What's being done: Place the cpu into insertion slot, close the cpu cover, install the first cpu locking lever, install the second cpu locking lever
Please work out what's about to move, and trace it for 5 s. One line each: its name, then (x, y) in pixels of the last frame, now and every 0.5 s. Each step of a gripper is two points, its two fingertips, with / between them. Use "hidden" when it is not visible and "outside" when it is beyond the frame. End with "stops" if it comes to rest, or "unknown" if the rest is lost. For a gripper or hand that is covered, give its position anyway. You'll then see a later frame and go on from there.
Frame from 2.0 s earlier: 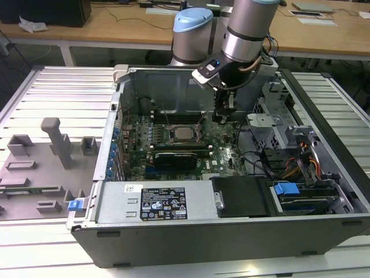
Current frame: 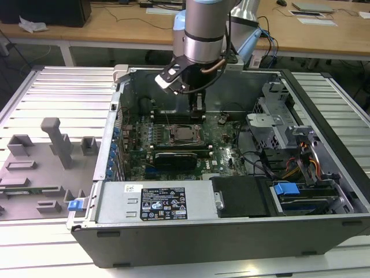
gripper: (194, 123)/(194, 123) (189, 125)/(189, 125) (187, 127)/(187, 127) stops

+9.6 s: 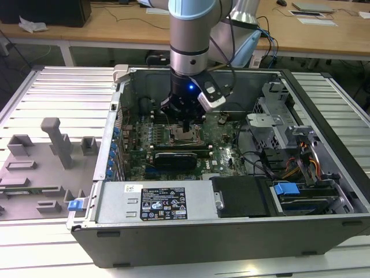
metal cpu locking lever: (191, 136) (189, 137) (187, 138) (186, 139) stops
gripper: (186, 130)/(186, 130) (182, 131)/(182, 131) (176, 133)/(176, 133) stops

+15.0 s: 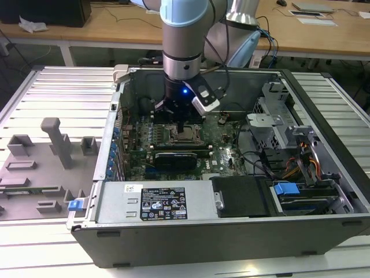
gripper: (183, 131)/(183, 131) (185, 129)/(185, 129) (186, 122)/(186, 122) (186, 121)/(186, 122) (186, 121)/(186, 121) (186, 121)/(186, 121) (186, 121)/(186, 121) (186, 121)/(186, 121) (186, 120)/(186, 120) stops

